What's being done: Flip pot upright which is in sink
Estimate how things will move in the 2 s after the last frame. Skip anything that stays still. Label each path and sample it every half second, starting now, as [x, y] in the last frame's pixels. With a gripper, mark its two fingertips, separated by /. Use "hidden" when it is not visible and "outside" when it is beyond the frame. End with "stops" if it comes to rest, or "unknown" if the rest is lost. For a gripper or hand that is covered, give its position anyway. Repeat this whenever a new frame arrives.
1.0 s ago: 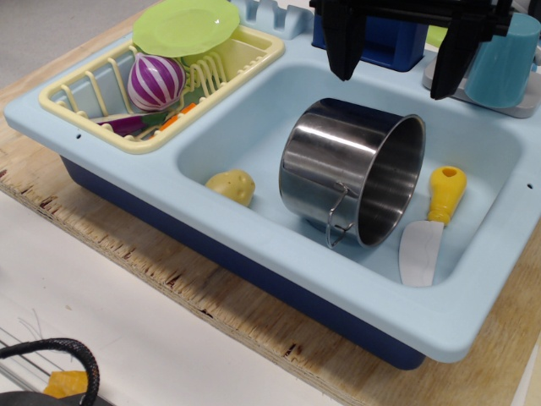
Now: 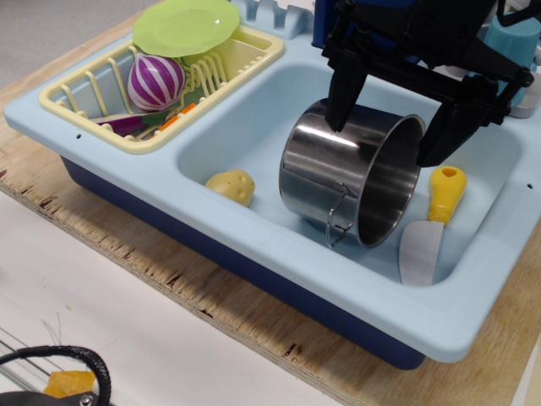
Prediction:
stainless steel pot: [352, 173] [357, 164] [365, 150] [379, 136] [399, 113]
black robot gripper: [336, 131]/[424, 167] [322, 143]/[399, 174] [303, 154]/[363, 178] [319, 156]/[339, 162] [330, 135]/[346, 136]

